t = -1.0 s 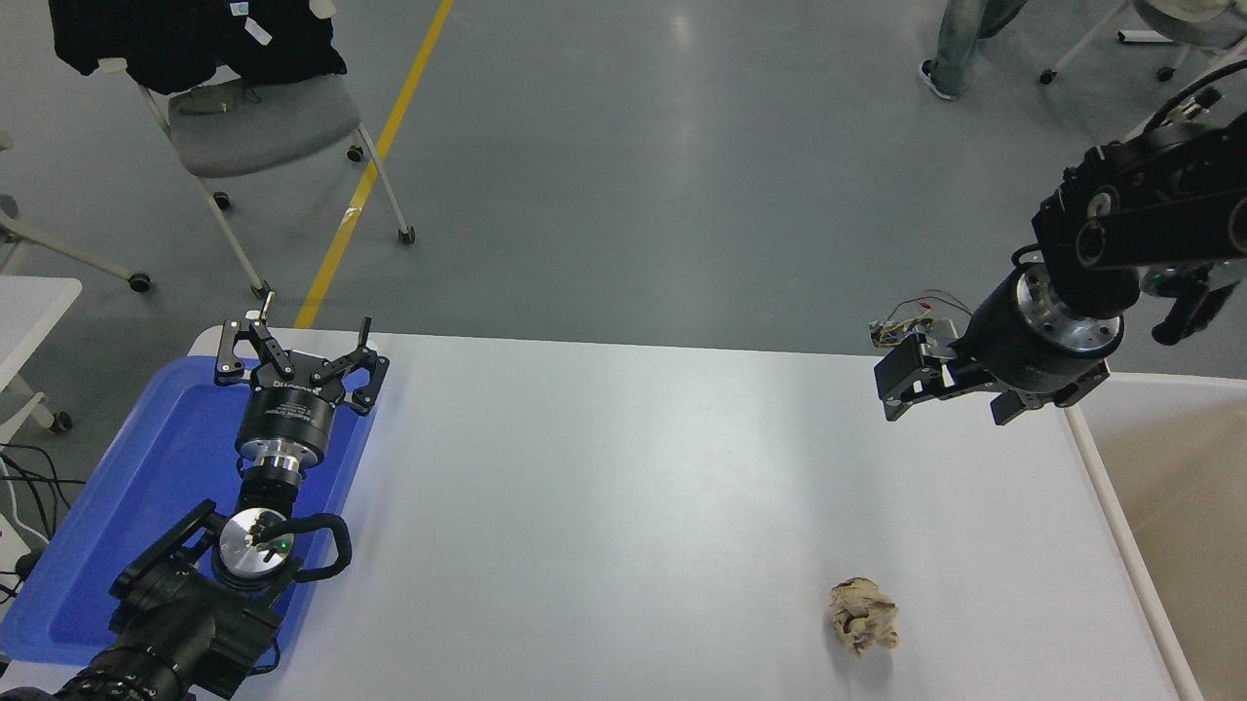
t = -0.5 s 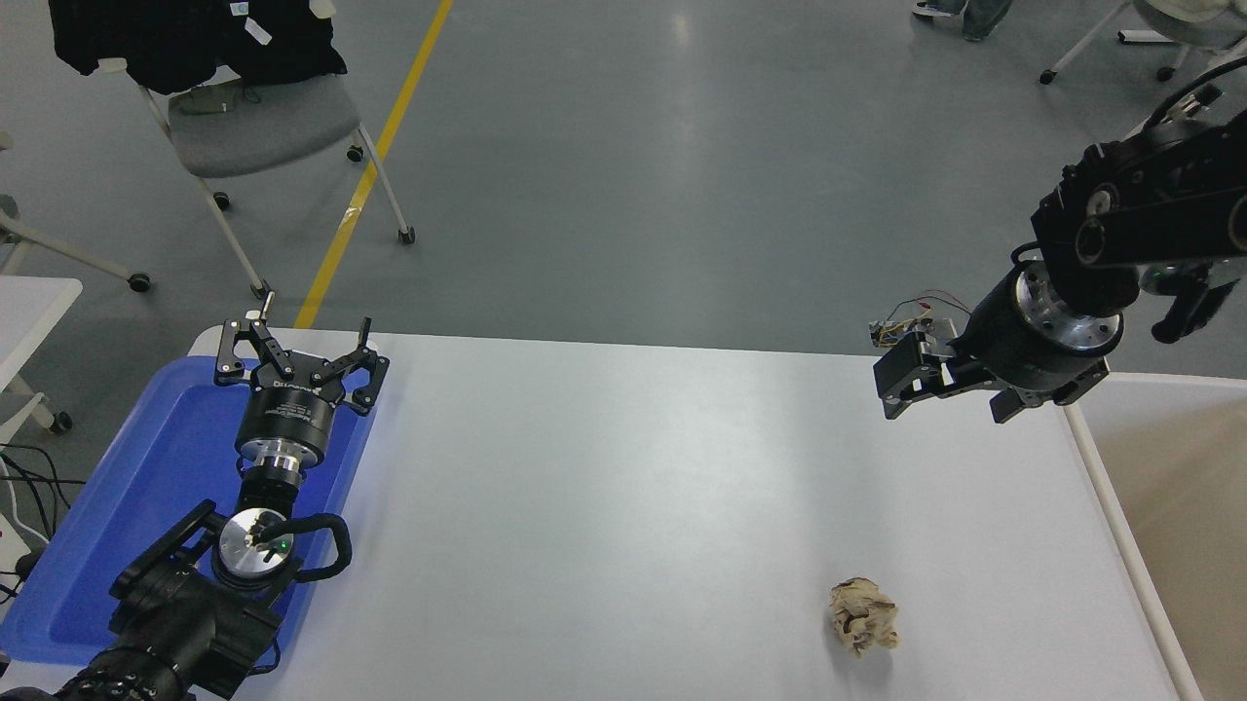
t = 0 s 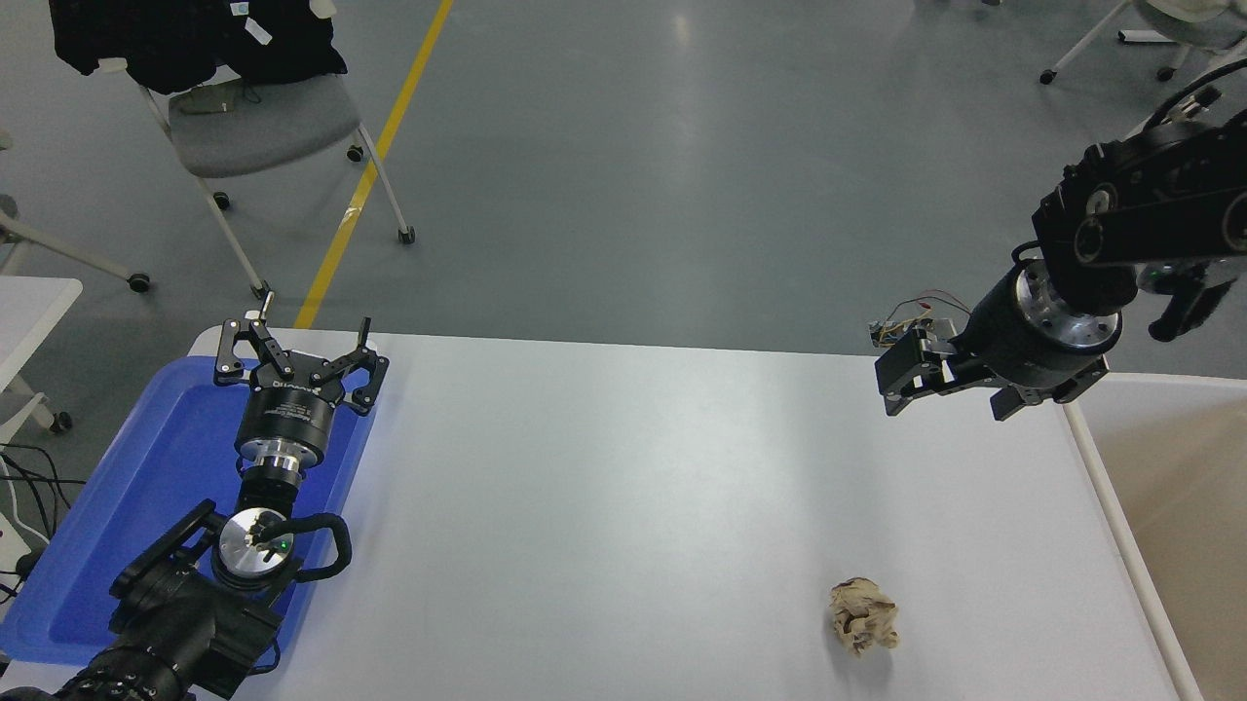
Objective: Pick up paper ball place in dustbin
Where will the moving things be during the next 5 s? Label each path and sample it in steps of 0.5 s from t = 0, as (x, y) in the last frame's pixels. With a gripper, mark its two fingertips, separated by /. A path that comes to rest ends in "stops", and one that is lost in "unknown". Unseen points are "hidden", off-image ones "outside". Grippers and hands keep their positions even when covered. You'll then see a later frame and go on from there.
crumpled brown paper ball: (863, 615) (863, 615) (863, 615) (863, 615) (863, 615) (863, 616) (863, 617) (863, 619) (876, 603) (899, 547) (933, 456)
robot's right gripper: (896, 402)/(994, 408) (889, 398)/(987, 404) (890, 398)/(987, 407) (878, 496)/(969, 508) (842, 562)/(925, 579) (834, 581)/(915, 600) (829, 592)/(908, 612) (828, 600)/(893, 616) (866, 595)/(866, 595) (881, 540)/(881, 540) (912, 440)/(912, 440)

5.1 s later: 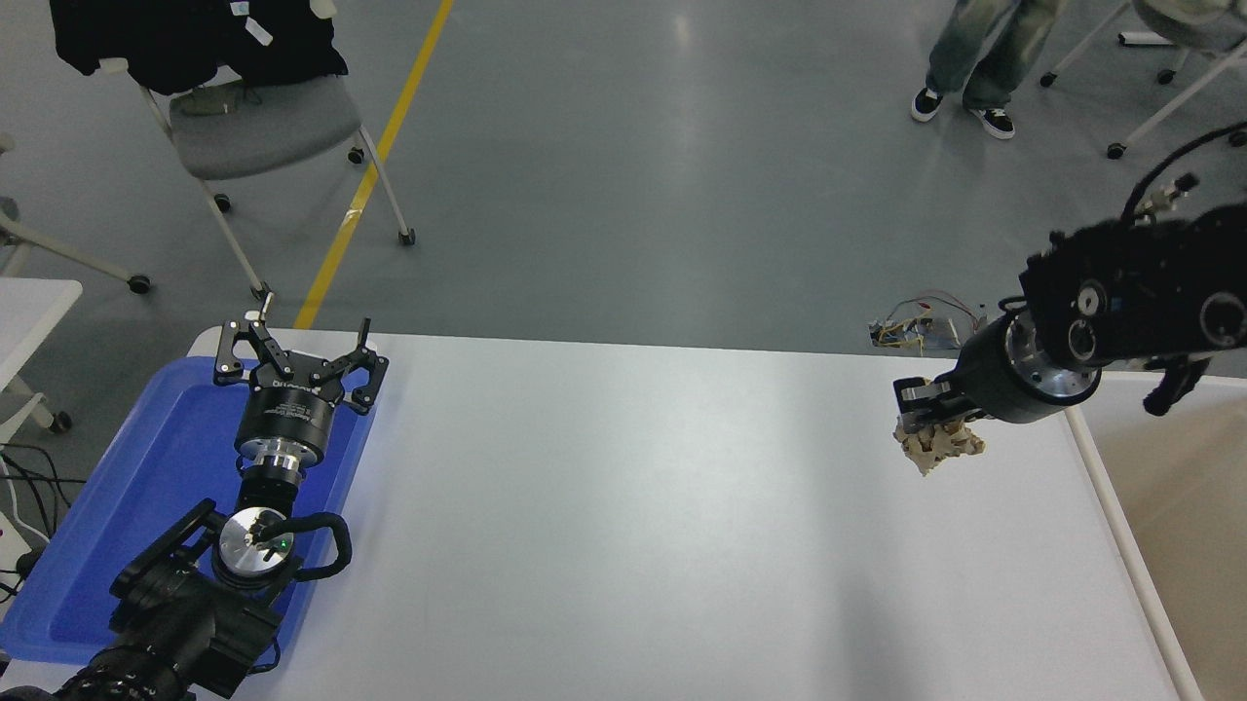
crumpled brown paper ball: (939, 438) (1014, 363) (1078, 358) (1173, 366) hidden hidden hidden (1239, 578) hidden hidden hidden
robot's right gripper: (923, 419)/(923, 419) (996, 341)/(996, 341) (1059, 342)/(1059, 342) (1231, 351)/(1231, 351) outside outside outside outside (1235, 428)/outside outside (1244, 79)/(1201, 164)

